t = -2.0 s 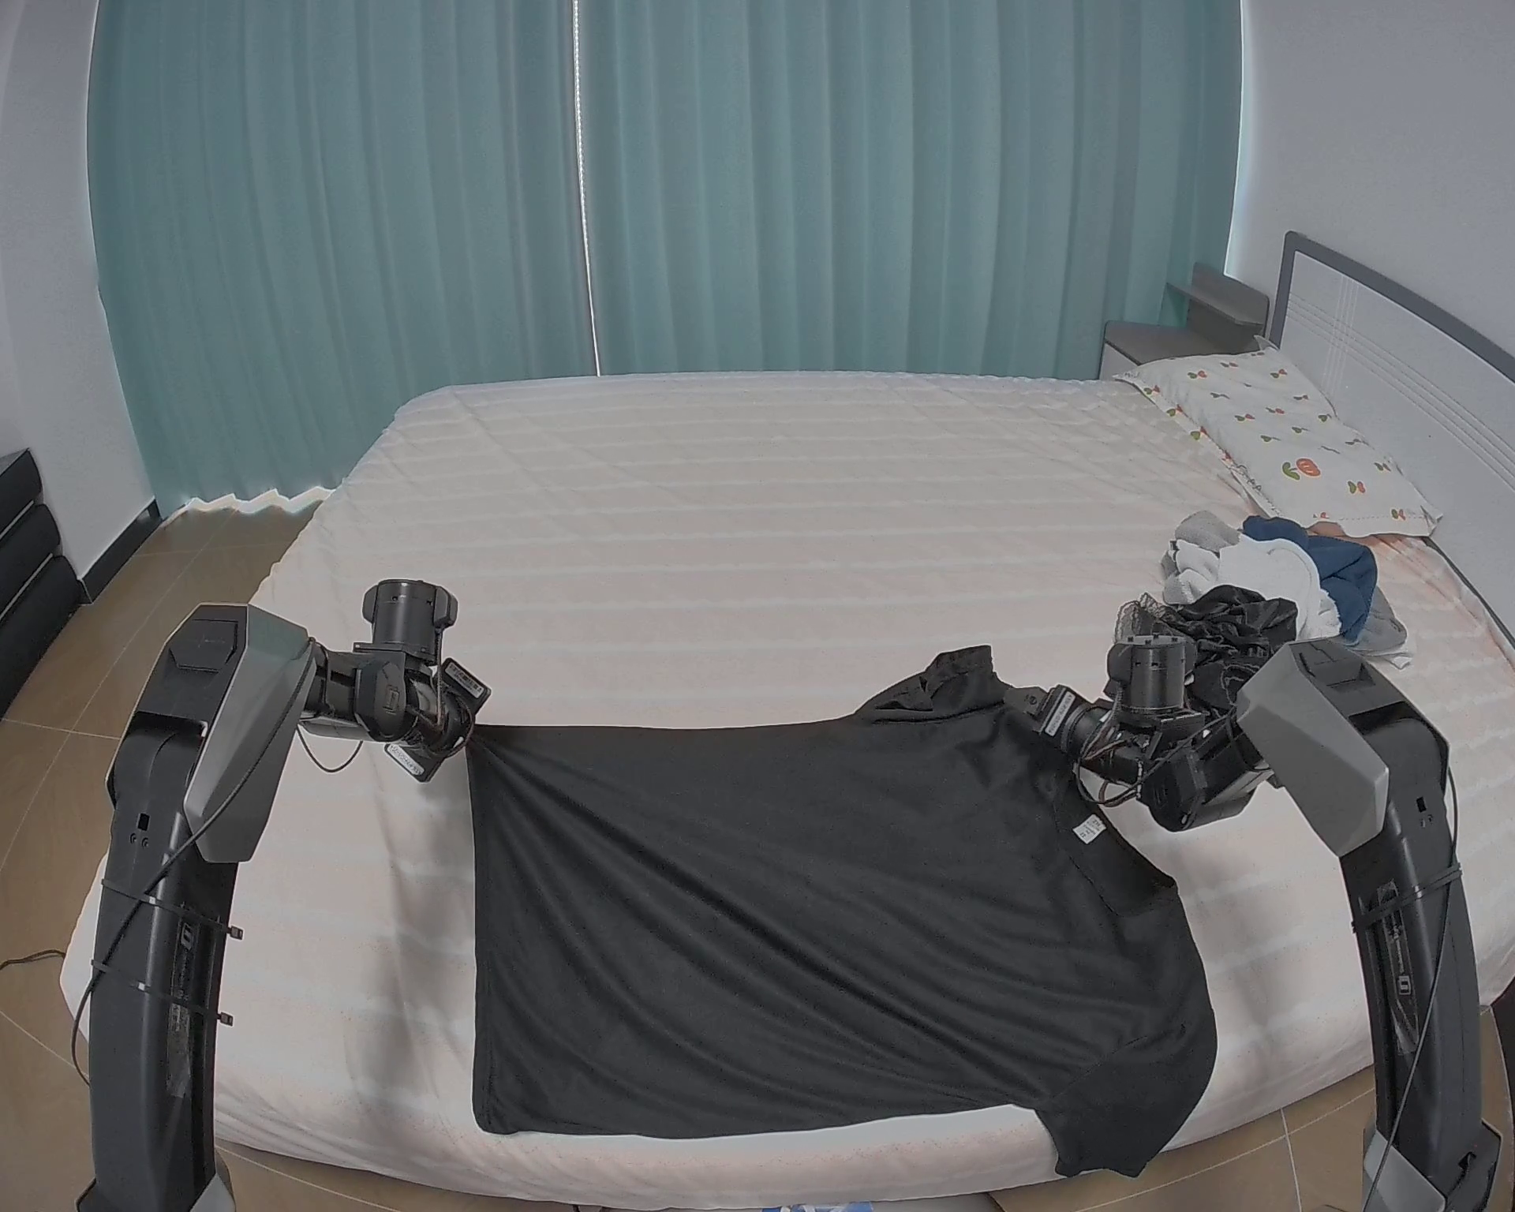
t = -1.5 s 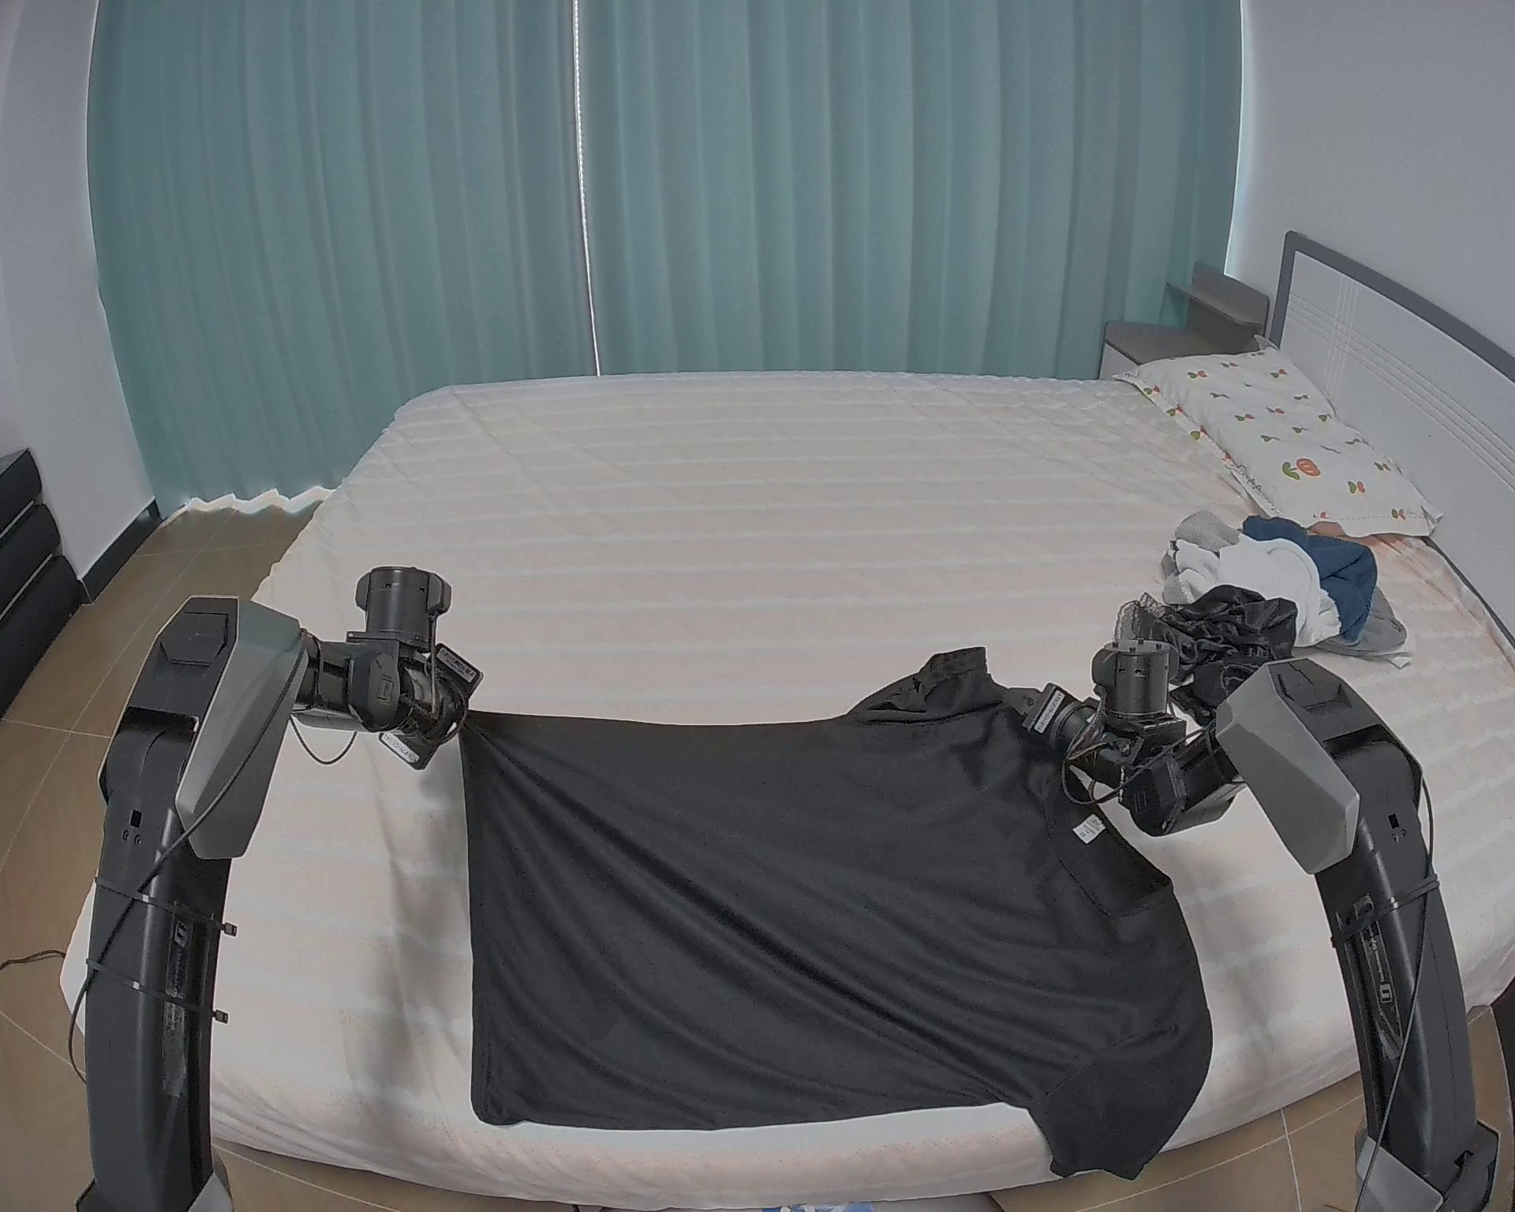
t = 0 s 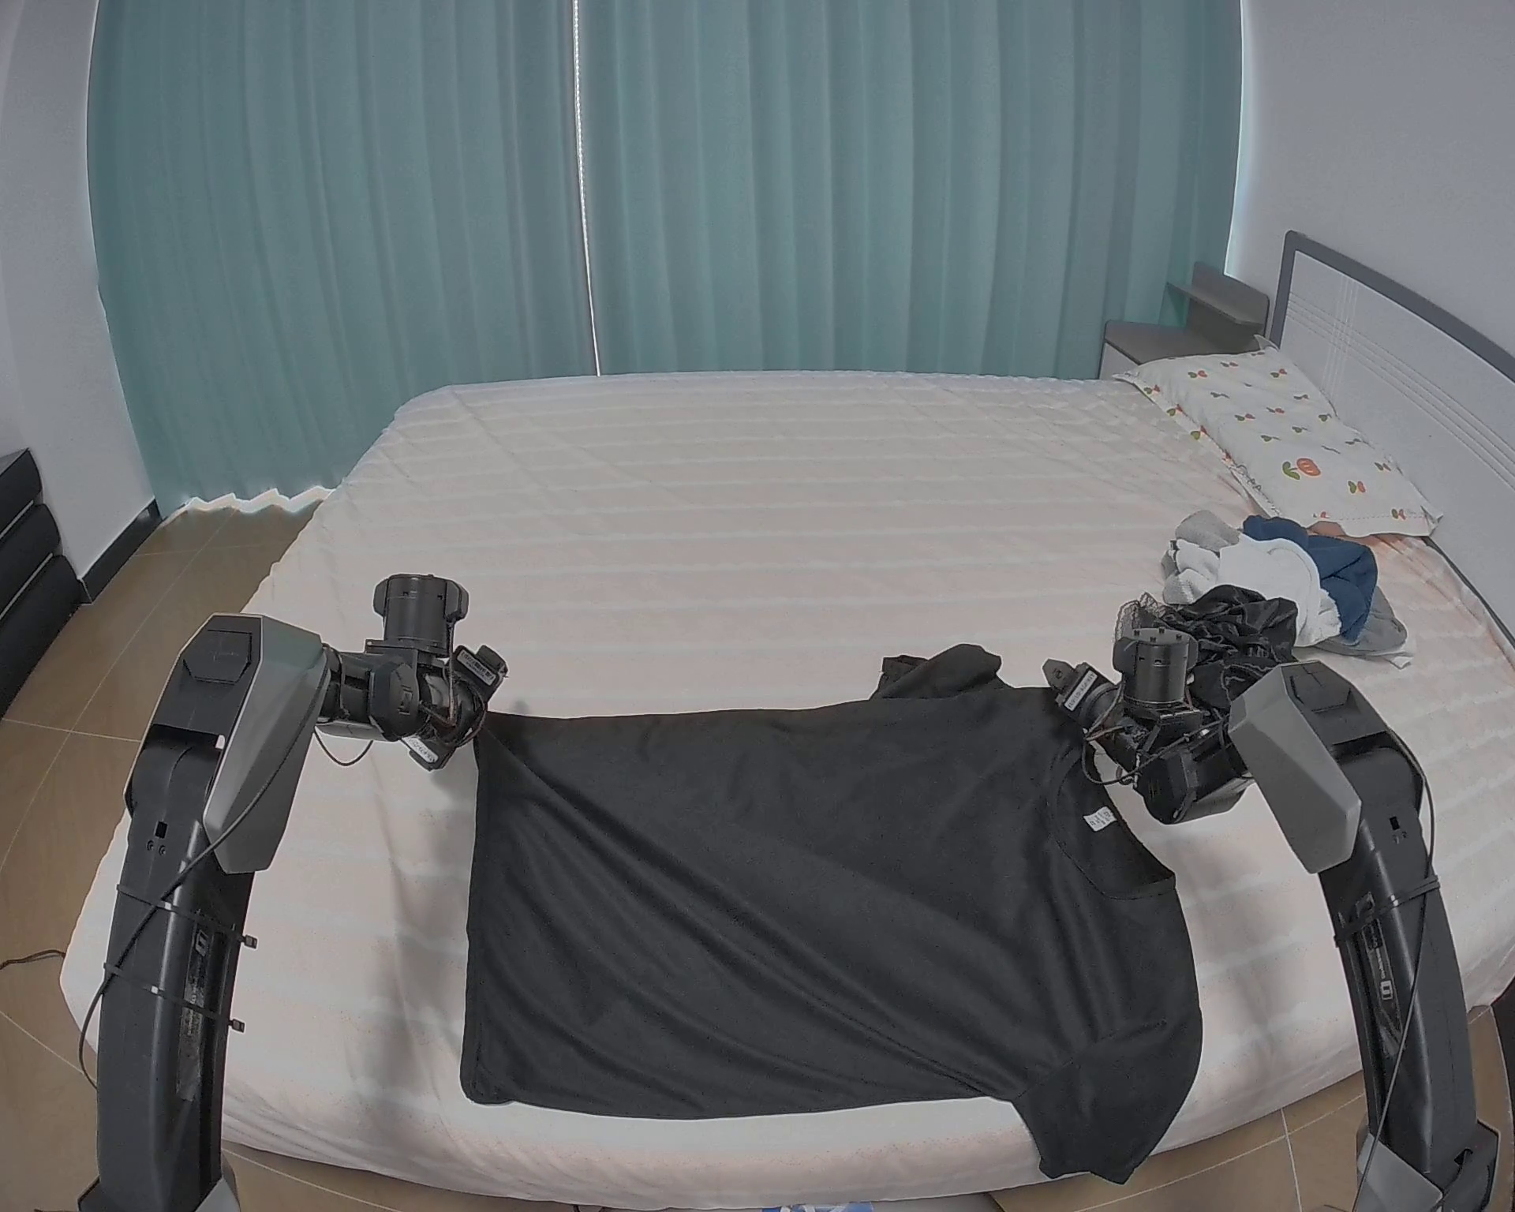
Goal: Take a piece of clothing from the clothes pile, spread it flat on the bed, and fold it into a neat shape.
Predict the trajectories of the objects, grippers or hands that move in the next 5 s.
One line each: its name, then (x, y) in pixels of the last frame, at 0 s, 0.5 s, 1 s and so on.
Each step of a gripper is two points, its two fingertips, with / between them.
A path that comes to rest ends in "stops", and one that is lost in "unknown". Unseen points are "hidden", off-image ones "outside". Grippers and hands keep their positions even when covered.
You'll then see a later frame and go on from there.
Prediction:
black T-shirt: (831, 902) (829, 886) (829, 836) (829, 802) (829, 795) (826, 798) (816, 803) (807, 804) (806, 802) (804, 797) (803, 788)
robot's left gripper: (451, 746)/(501, 674) (439, 764)/(492, 685) (433, 900)/(497, 824) (463, 979)/(548, 921) (498, 960)/(584, 903) (523, 936)/(529, 932) (474, 973)/(480, 970) (470, 968)/(476, 964) (474, 959)/(479, 956) (473, 941)/(478, 937) (487, 936)/(492, 931)
robot's right gripper: (1058, 660)/(1118, 707) (1096, 705)/(1160, 755) (1123, 745)/(1184, 804) (1132, 804)/(1182, 869) (1127, 820)/(1178, 884) (1130, 826)/(1182, 889) (1139, 849)/(1192, 909) (1125, 878)/(1179, 931) (1087, 874)/(1149, 913) (1129, 827)/(1132, 829) (1099, 788)/(1146, 821)

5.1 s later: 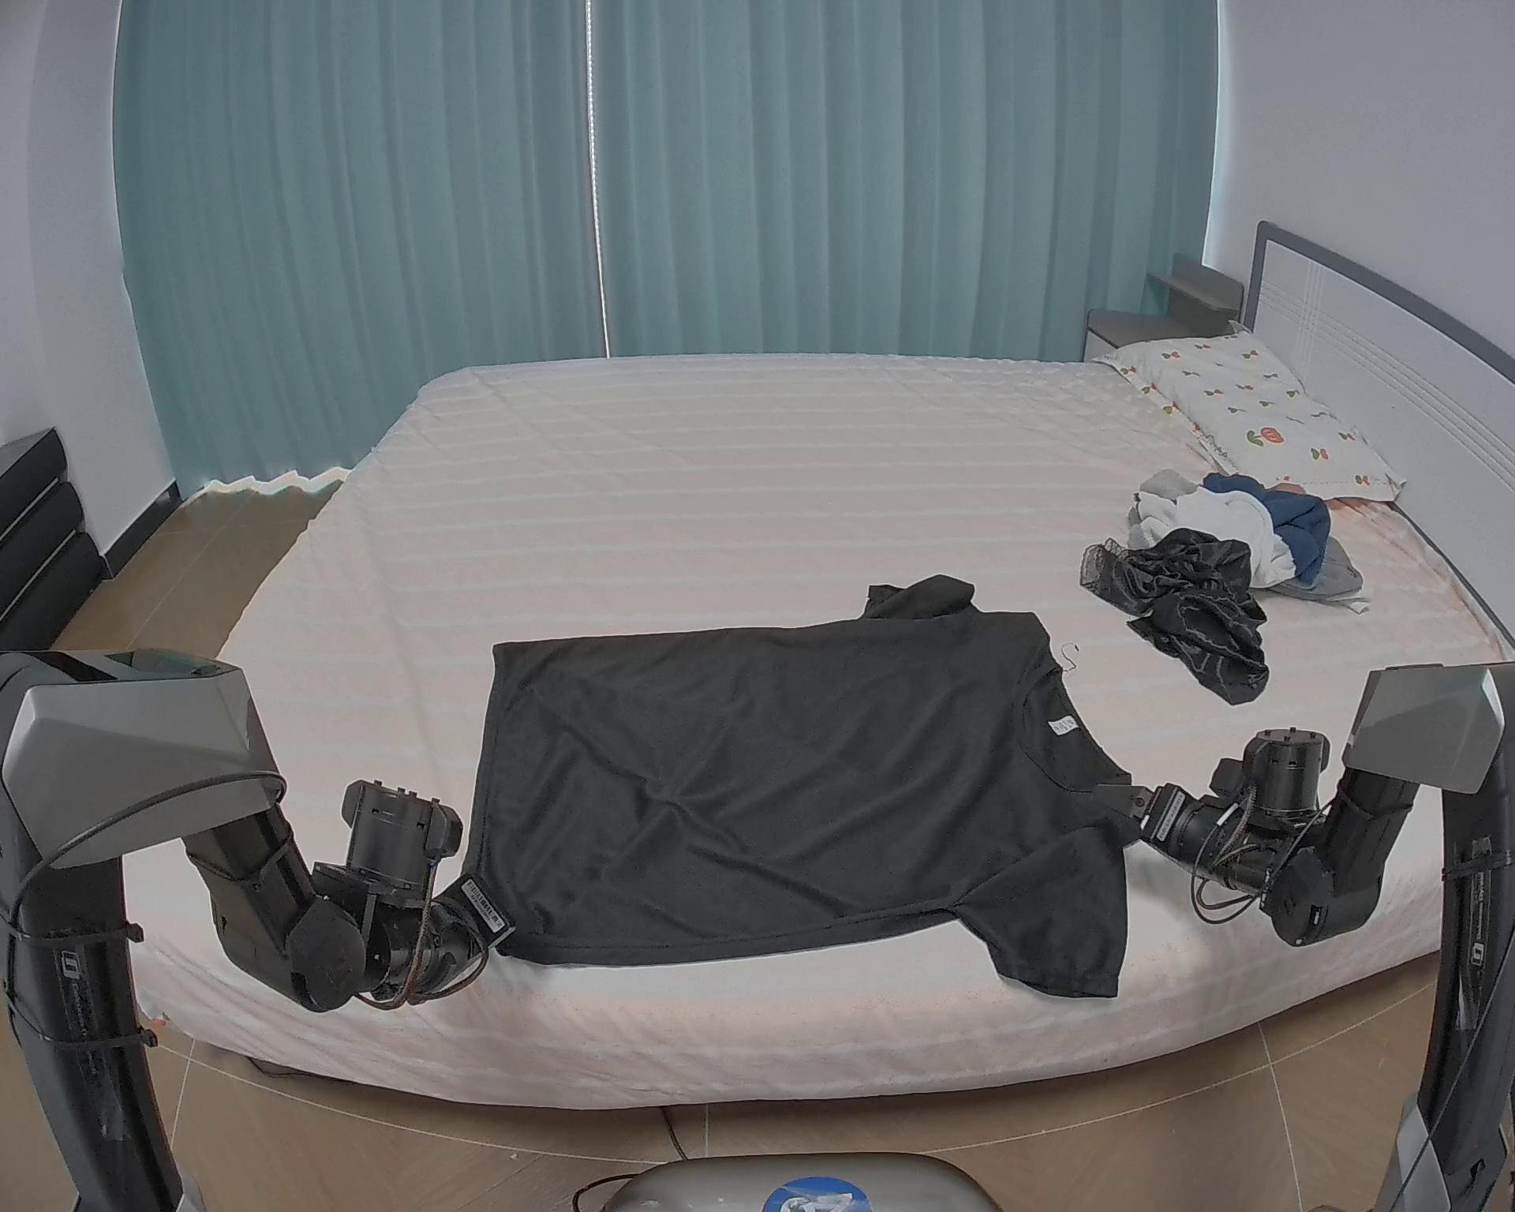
black T-shirt: (802, 786) (802, 786) (802, 786) (809, 790) (815, 794) (816, 817) (813, 842) (808, 854) (809, 828) (807, 816) (806, 811)
robot's left gripper: (487, 936)/(493, 931) (488, 937)/(493, 932) (488, 935)/(494, 930) (488, 934)/(493, 930) (467, 941)/(472, 937) (439, 965)/(446, 962) (424, 1017)/(432, 1015) (418, 1011)/(425, 1009) (431, 897)/(438, 894) (428, 868)/(434, 864) (433, 846)/(439, 842)
robot's right gripper: (1103, 786)/(1158, 825) (1093, 858)/(1148, 878) (1095, 882)/(1119, 887) (1143, 893)/(1146, 894) (1176, 927)/(1178, 928) (1182, 964)/(1185, 964) (1181, 1017)/(1184, 1017) (1203, 975)/(1206, 974) (1192, 892)/(1194, 892) (1189, 846)/(1191, 846) (1188, 830)/(1191, 830)

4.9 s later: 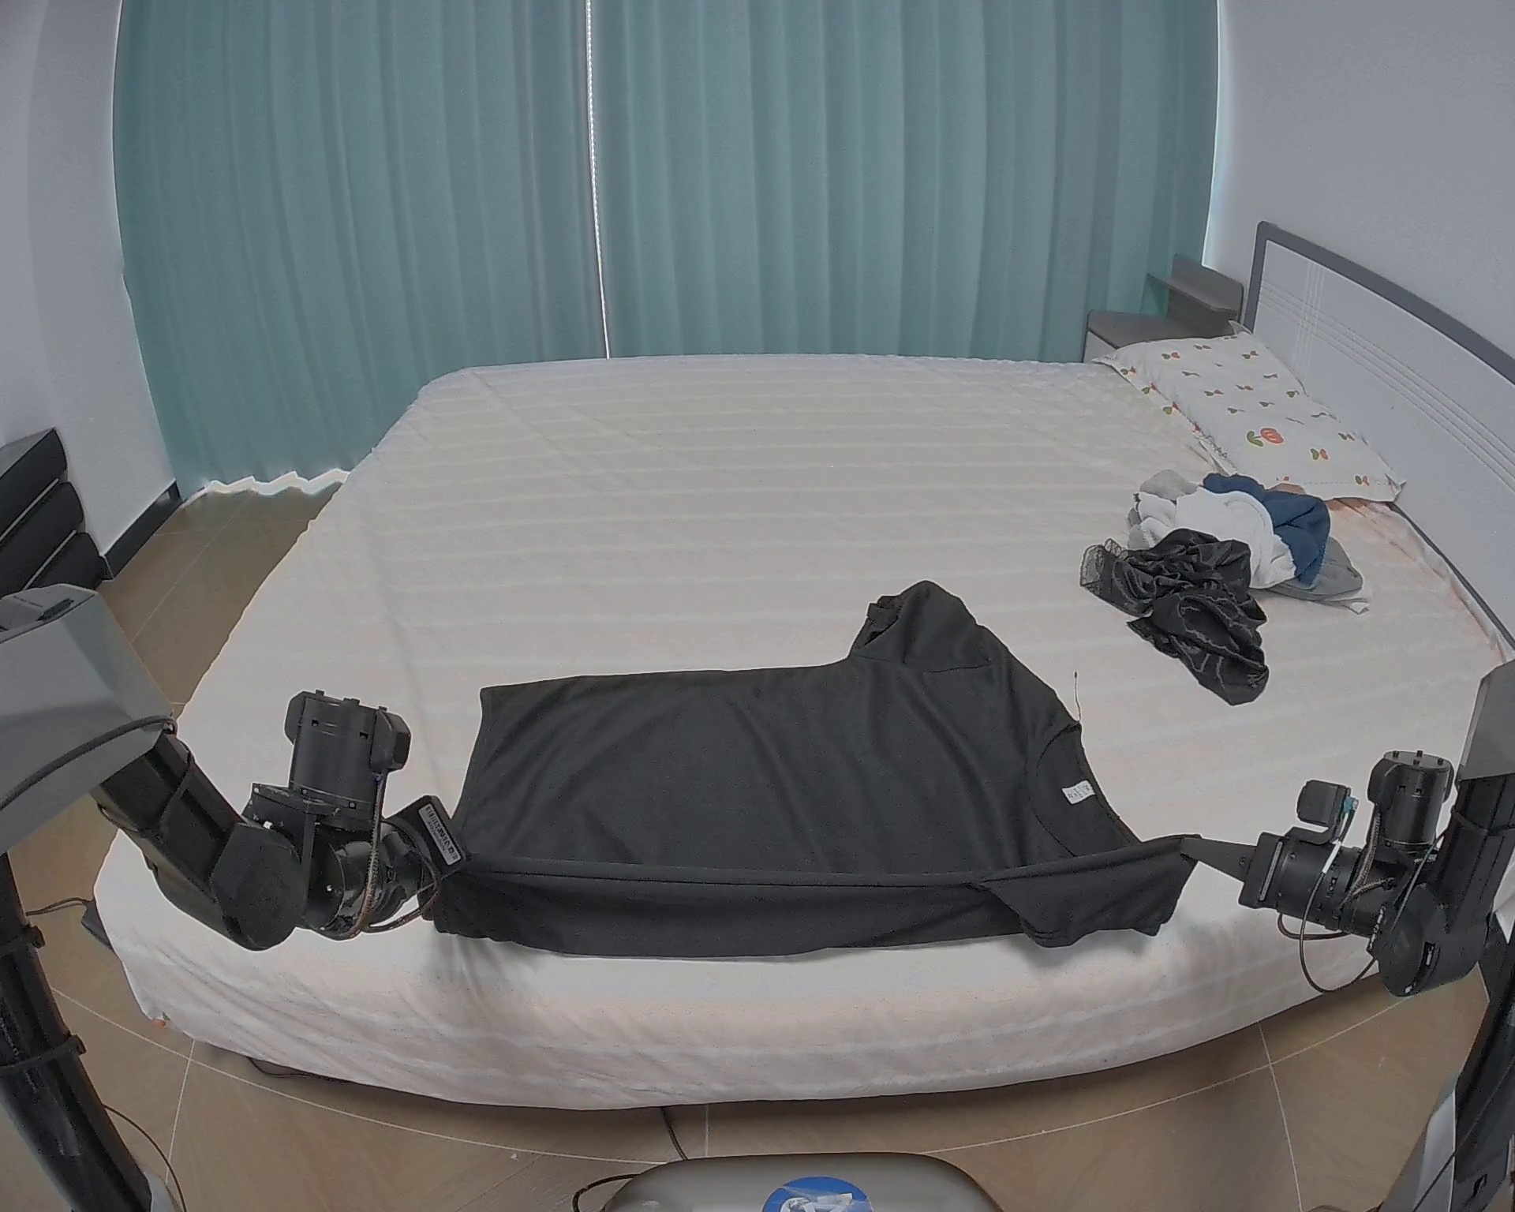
black T-shirt: (807, 812) (803, 806) (799, 800) (798, 798) (798, 799) (798, 800) (796, 849) (795, 880) stops
robot's left gripper: (430, 856)/(436, 852) (451, 829)/(457, 825) (463, 823)/(469, 819) (473, 823)/(478, 819) (442, 849)/(515, 790) (396, 809)/(459, 732) (408, 838)/(471, 760) (435, 881)/(511, 819) (435, 901)/(517, 853) (463, 897)/(468, 894) (445, 883)/(450, 880)
robot's right gripper: (1190, 838)/(1192, 838) (1159, 809)/(1162, 809) (1123, 779)/(1126, 780) (1116, 788)/(1120, 789) (1090, 784)/(1144, 805) (1155, 771)/(1202, 821) (1155, 796)/(1197, 851) (1141, 816)/(1185, 868) (1133, 827)/(1178, 878) stops

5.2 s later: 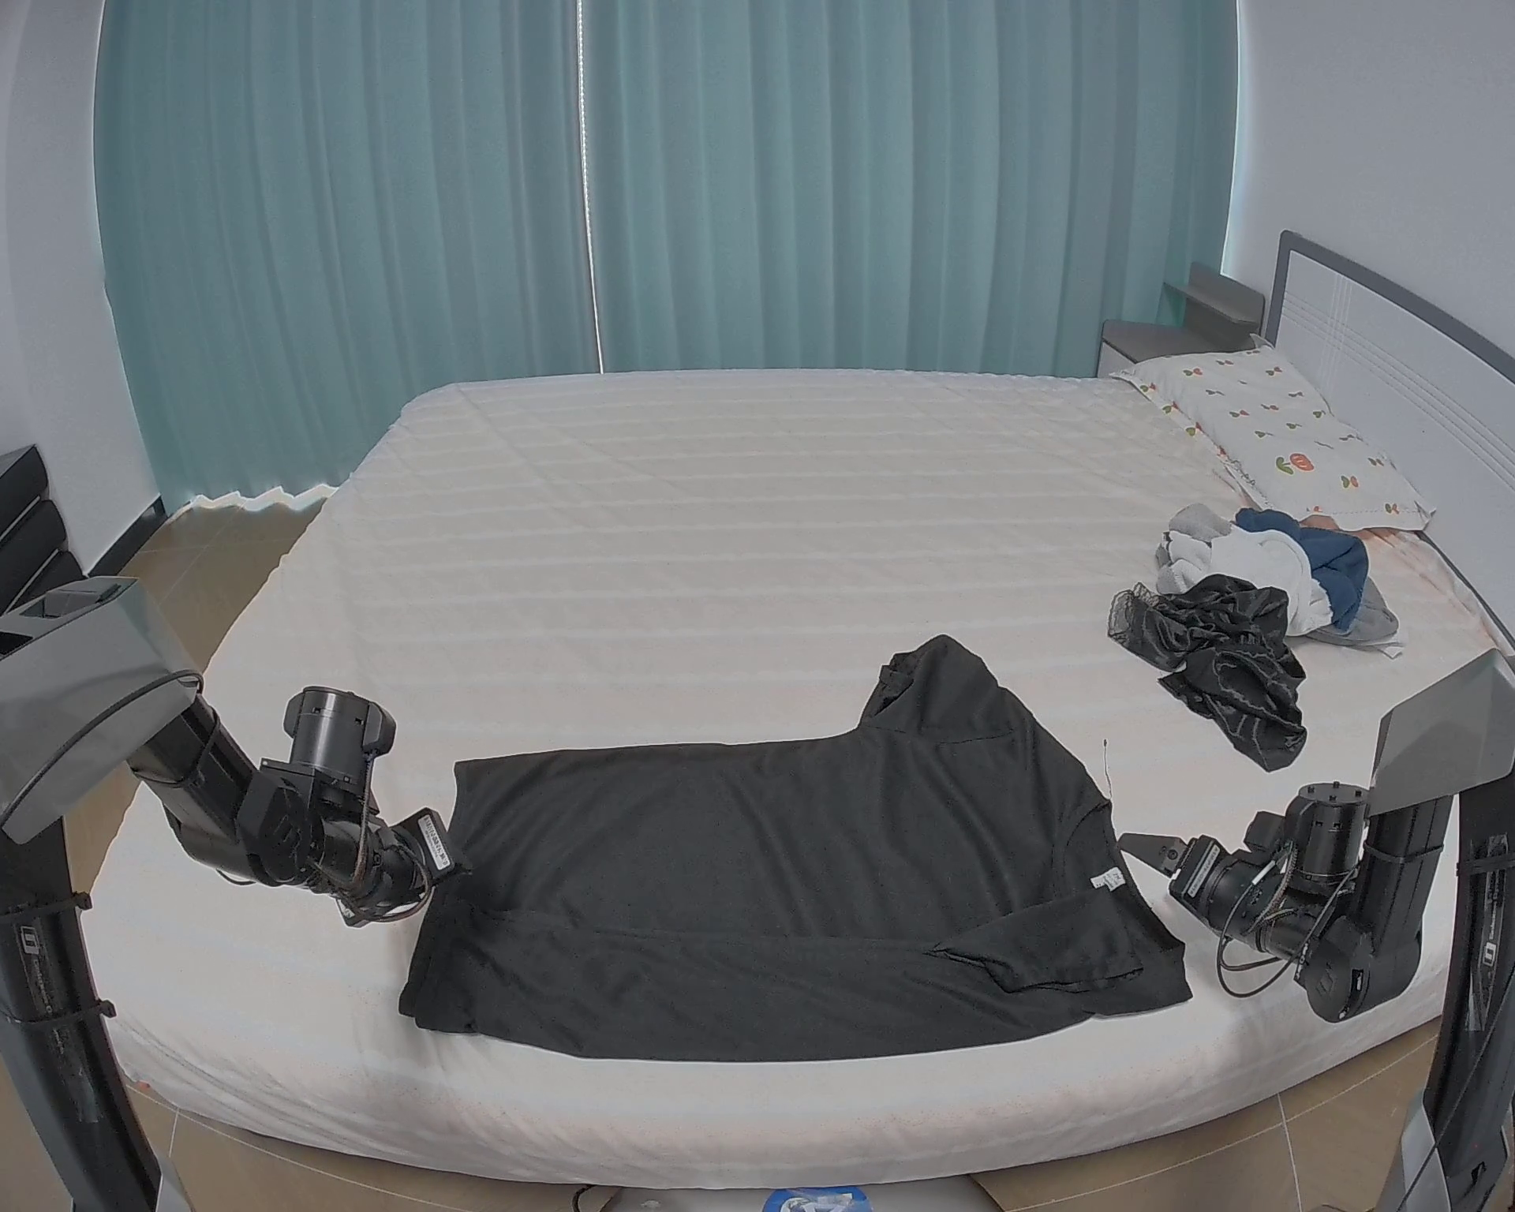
robot's left gripper: (420, 892)/(466, 867) (421, 906)/(503, 855) (448, 909)/(496, 884) (441, 896)/(446, 893) (429, 881)/(434, 879) stops
robot's right gripper: (1126, 835)/(1175, 879) (1124, 838)/(1173, 881) (1120, 842)/(1169, 886) (1115, 841)/(1165, 884) (1088, 825)/(1144, 858) (1047, 849)/(1109, 866) (1076, 867)/(1087, 870) (1095, 867)/(1105, 869) (1072, 870)/(1129, 885) (1070, 882)/(1101, 890) (1104, 871)/(1107, 872)

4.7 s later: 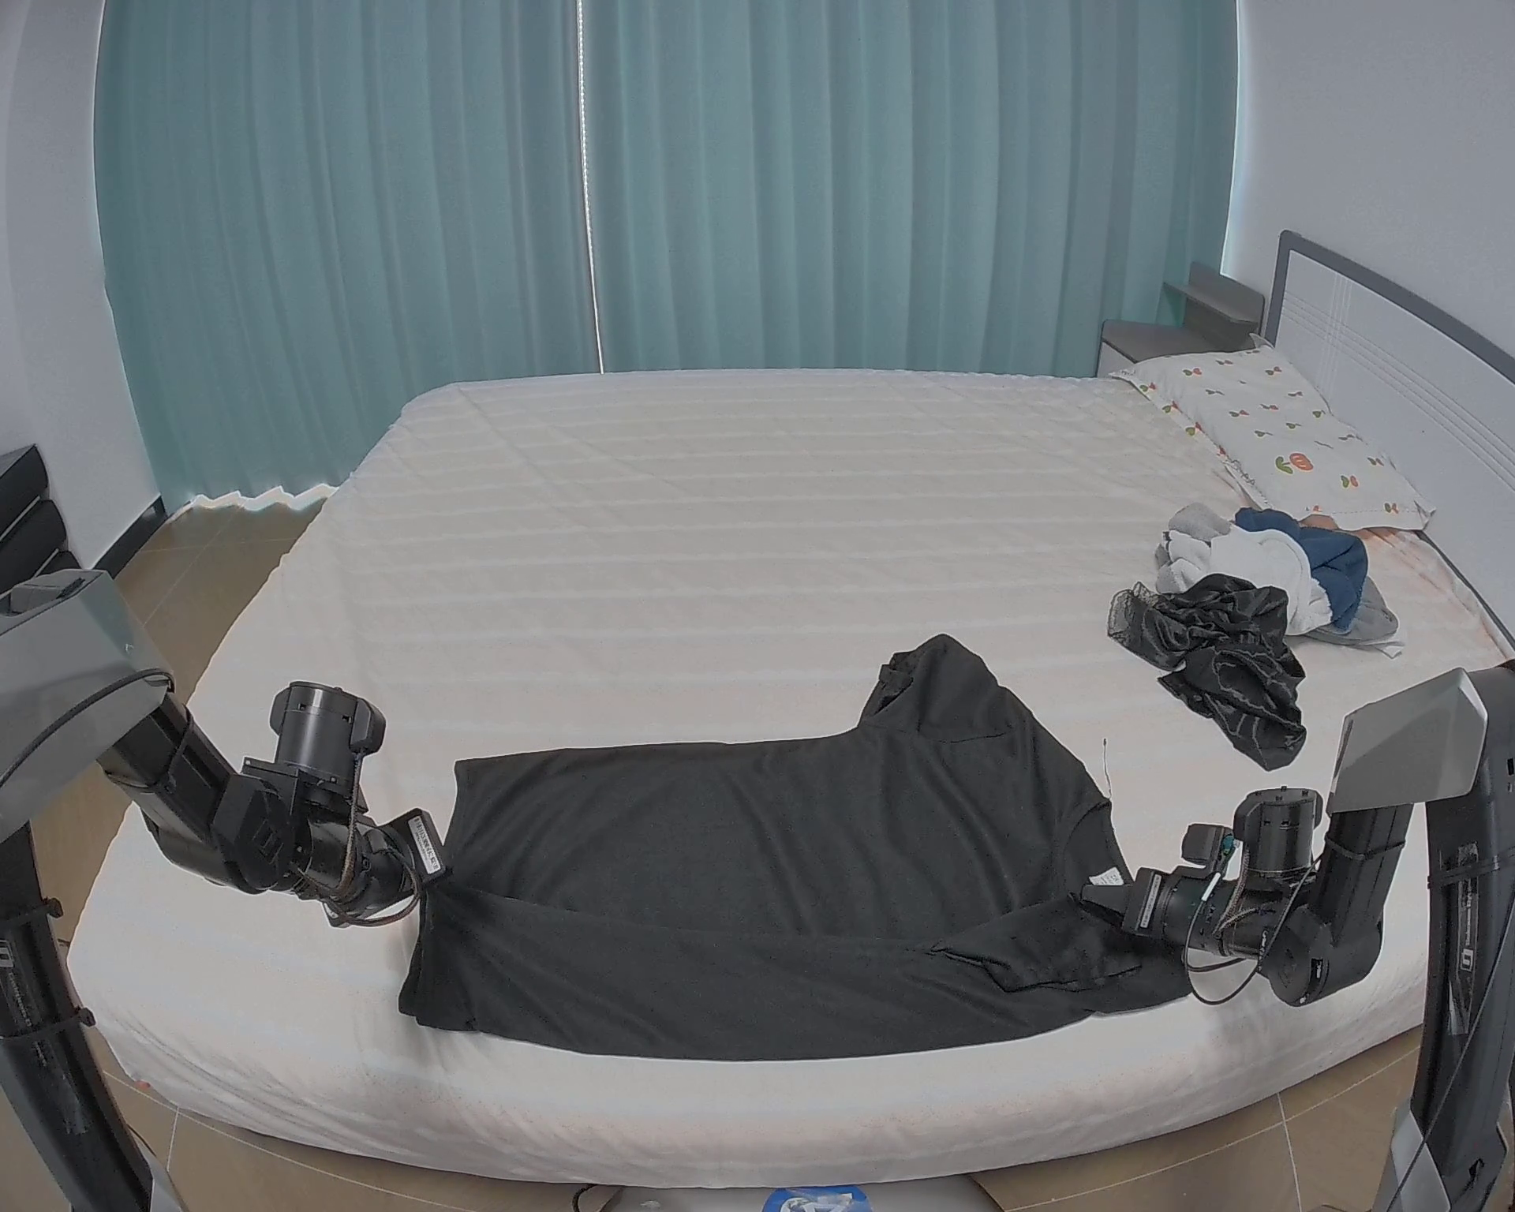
robot's left gripper: (428, 880)/(433, 878) (414, 874)/(419, 871) (390, 902)/(395, 899) (381, 932)/(386, 929) (377, 949)/(382, 947) (366, 974)/(371, 972) (374, 949)/(379, 946) (401, 927)/(405, 924) (420, 920)/(425, 918) (427, 935)/(431, 932) (388, 953)/(470, 905)
robot's right gripper: (1089, 885)/(1092, 885) (1119, 862)/(1122, 863) (1157, 855)/(1160, 856) (1185, 866)/(1187, 868) (1233, 841)/(1235, 842) (1223, 885)/(1225, 886) (1206, 887)/(1208, 887) (1172, 869)/(1175, 870) (1146, 870)/(1149, 871) (1138, 880)/(1140, 881) (1122, 869)/(1169, 888)

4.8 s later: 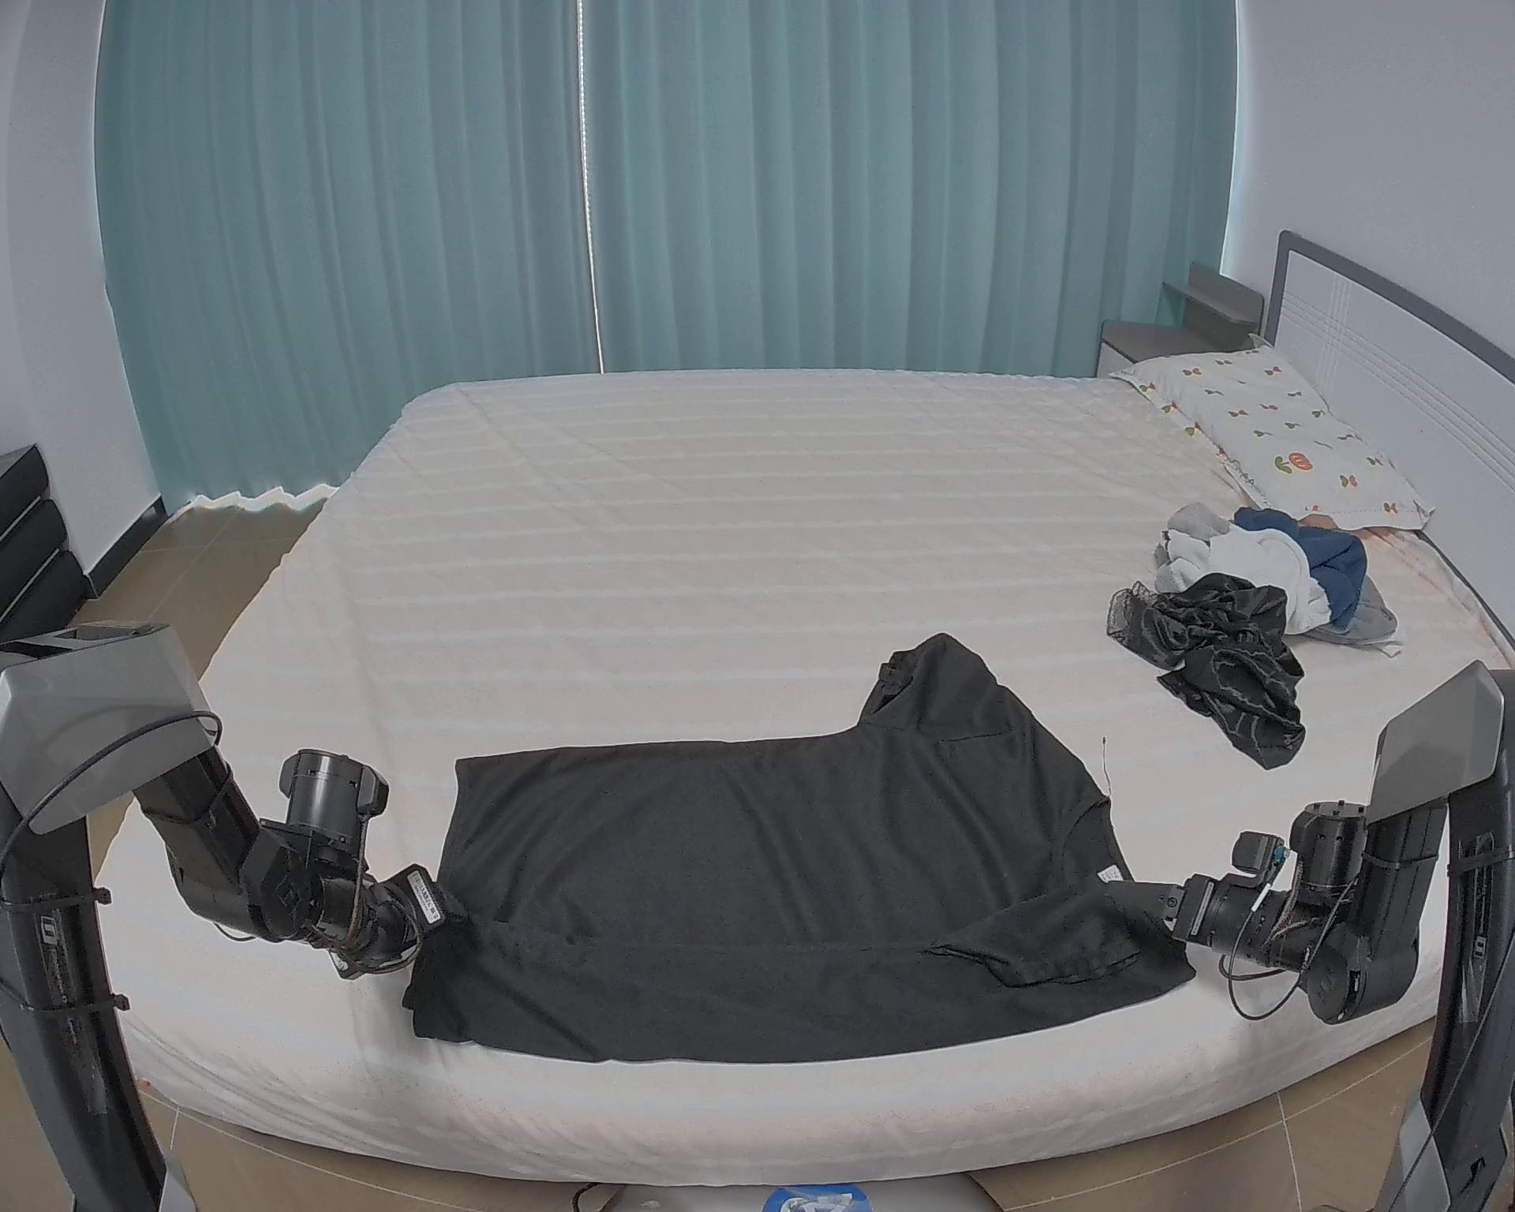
robot's left gripper: (400, 949)/(461, 914) (371, 946)/(450, 890) (366, 920)/(439, 856) (388, 842)/(460, 776) (439, 801)/(510, 743) (446, 802)/(511, 749) (468, 779)/(472, 775) (445, 770)/(448, 766) (437, 786)/(440, 782) stops
robot's right gripper: (1115, 879)/(1157, 893) (1141, 848)/(1183, 876) (1145, 843)/(1187, 872) (1141, 848)/(1184, 876) (1139, 852)/(1182, 879) (1128, 853)/(1171, 879) (1119, 813)/(1170, 840) (1064, 718)/(1126, 750) (1001, 692)/(1070, 711) (983, 693)/(1053, 712) (1021, 705)/(1025, 706)

